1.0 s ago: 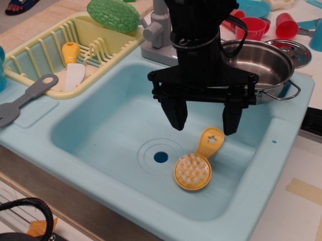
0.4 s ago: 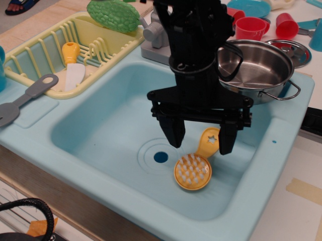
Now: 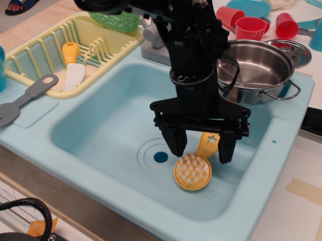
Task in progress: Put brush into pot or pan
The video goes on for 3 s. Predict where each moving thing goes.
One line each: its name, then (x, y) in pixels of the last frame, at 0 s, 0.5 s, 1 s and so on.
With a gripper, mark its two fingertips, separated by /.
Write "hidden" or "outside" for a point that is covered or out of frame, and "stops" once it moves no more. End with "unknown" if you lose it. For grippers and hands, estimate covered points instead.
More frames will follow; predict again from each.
yellow scrub brush: (199, 160) (198, 160) (187, 162) (181, 161) (182, 117) (214, 54) (235, 37)
black robot gripper: (179, 156)/(224, 163) (177, 162)/(216, 167) (176, 163)/(203, 167) (170, 161)/(196, 165) (170, 119)/(197, 122) (203, 57)/(228, 62) (227, 42)/(249, 46)

